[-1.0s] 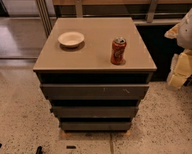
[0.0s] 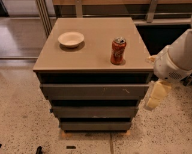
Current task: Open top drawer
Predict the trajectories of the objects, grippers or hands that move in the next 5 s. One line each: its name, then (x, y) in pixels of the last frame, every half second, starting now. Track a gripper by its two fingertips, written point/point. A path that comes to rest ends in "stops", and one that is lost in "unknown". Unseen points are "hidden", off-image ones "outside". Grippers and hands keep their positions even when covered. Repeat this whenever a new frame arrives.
robot gripper: (146, 60)/(148, 109) (138, 69)/(140, 115) (129, 78)/(131, 121) (125, 80)/(127, 120) (121, 82)/(122, 120) (119, 80)/(120, 116) (116, 79)/(117, 113) (115, 80)/(117, 113) (114, 81)/(117, 113) (116, 82)/(118, 115) (117, 84)/(120, 118)

